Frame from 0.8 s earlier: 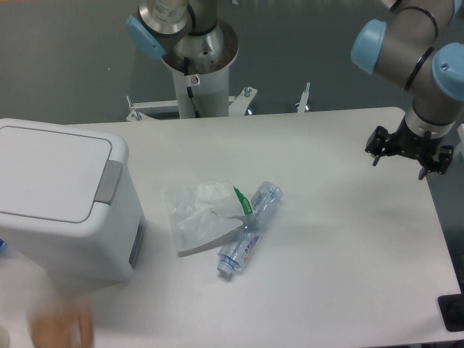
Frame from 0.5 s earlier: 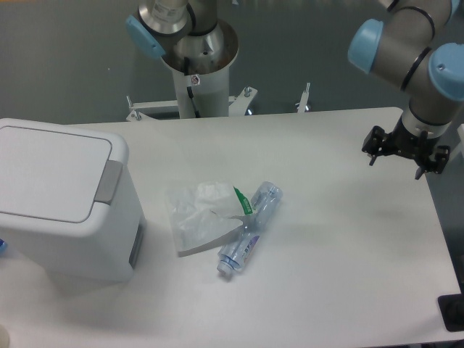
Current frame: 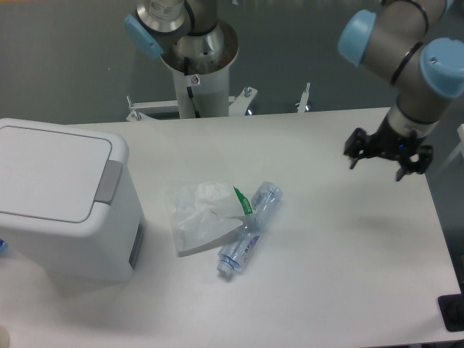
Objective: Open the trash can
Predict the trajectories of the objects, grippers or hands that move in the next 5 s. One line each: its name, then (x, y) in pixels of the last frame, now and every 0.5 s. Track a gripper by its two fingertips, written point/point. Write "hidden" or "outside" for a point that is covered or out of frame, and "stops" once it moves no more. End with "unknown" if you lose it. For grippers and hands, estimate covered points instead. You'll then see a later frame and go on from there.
gripper: (399, 174)/(356, 164) (356, 191)/(314, 186) (333, 196)/(291, 192) (287, 206)/(242, 204) (213, 198)/(160, 189) (164, 193)/(110, 178) (168, 194)/(114, 180) (169, 195)/(117, 181) (170, 198)/(118, 184) (178, 198)/(123, 184) (320, 205)/(267, 204)

